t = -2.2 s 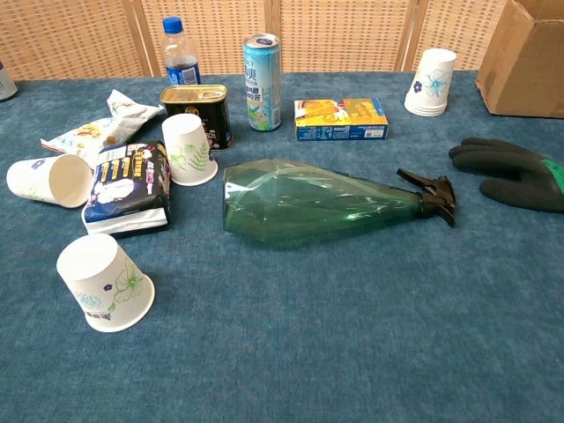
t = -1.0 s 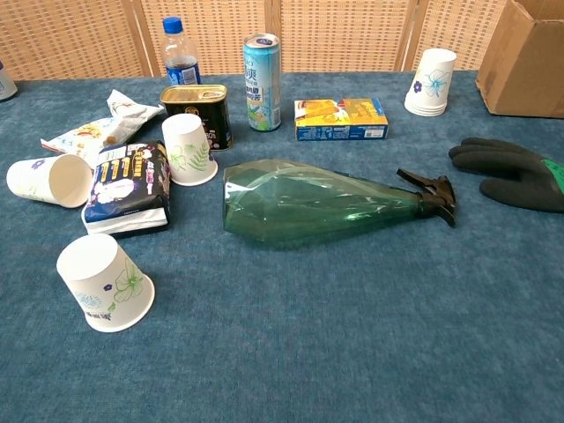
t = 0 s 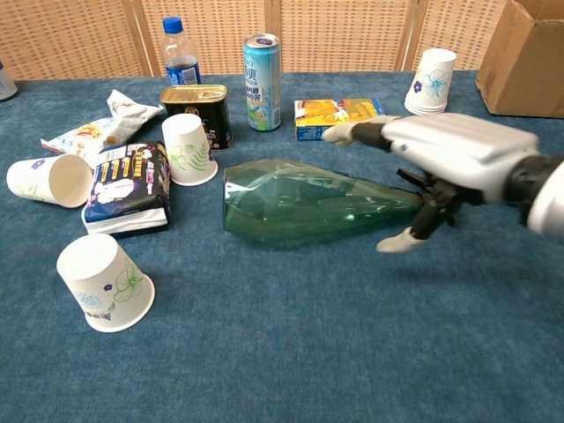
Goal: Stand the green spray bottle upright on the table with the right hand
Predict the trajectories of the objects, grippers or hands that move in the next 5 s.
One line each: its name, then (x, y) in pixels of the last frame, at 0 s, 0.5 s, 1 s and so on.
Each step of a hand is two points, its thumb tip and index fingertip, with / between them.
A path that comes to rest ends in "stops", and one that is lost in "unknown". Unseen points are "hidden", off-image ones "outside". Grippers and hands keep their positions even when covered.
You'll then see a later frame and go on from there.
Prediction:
green spray bottle: (328, 201) (327, 200) (331, 186) (356, 143) (363, 141) (361, 144) (361, 144) (361, 144) (360, 144) (345, 153) (320, 166)
right robot hand: (378, 248)/(323, 137) (324, 241)/(274, 136) (300, 208)/(262, 110) (334, 139)/(317, 45) (361, 139)/(343, 49) (379, 150)/(364, 75) (396, 153)/(389, 97) (411, 158)/(406, 111) (420, 179)/(414, 135) (385, 199)/(378, 155) (321, 220)/(317, 174)

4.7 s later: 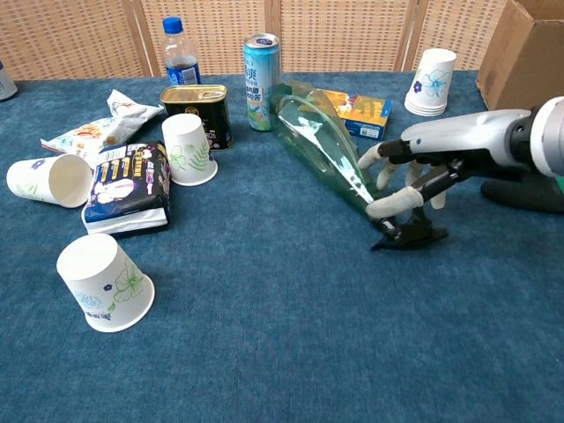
green spray bottle: (337, 159) (309, 170) (303, 168) (305, 158) stops
right robot hand: (368, 211)/(360, 166) (290, 226)/(289, 179) (247, 182)/(264, 150) (246, 165)/(264, 134) (309, 197)/(260, 124) (323, 206)/(248, 135) (305, 203)/(219, 143) (279, 196)/(190, 145) (271, 195)/(185, 156) (284, 200)/(197, 170) (303, 203)/(219, 175)

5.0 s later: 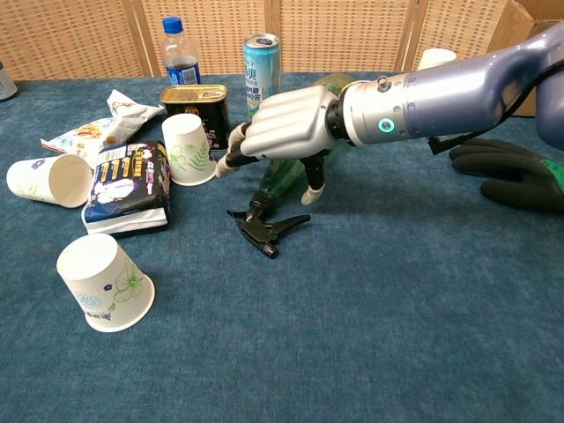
green spray bottle: (306, 154) (322, 161) (333, 153) (348, 123) (376, 94) (357, 76) (394, 79) (416, 84) (411, 84) (404, 81) (399, 77)
right robot hand: (303, 203)/(219, 175) (305, 211)/(257, 189) (301, 191)/(274, 167) (297, 117)/(285, 81) (334, 29)/(348, 7) (381, 0)/(386, 0) (410, 0)/(412, 0) (422, 7)/(422, 0) (414, 15)/(415, 0) (407, 19)/(409, 0) (404, 21)/(404, 0)

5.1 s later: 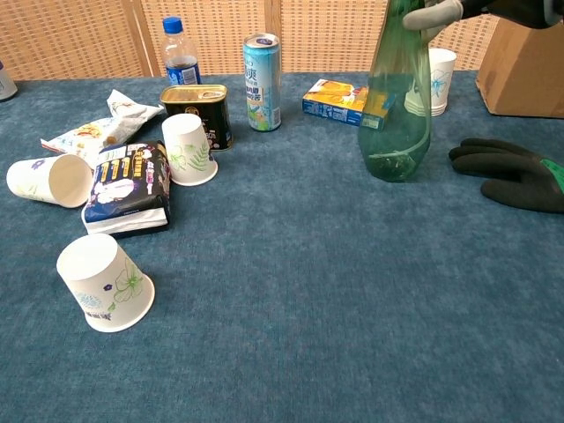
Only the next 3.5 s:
green spray bottle: (397, 77) (417, 78) stops
right robot hand: (405, 21)/(403, 0) (410, 24)/(397, 13) (416, 24)/(402, 12) (443, 24)/(427, 11) (506, 30)/(485, 15) outside outside outside

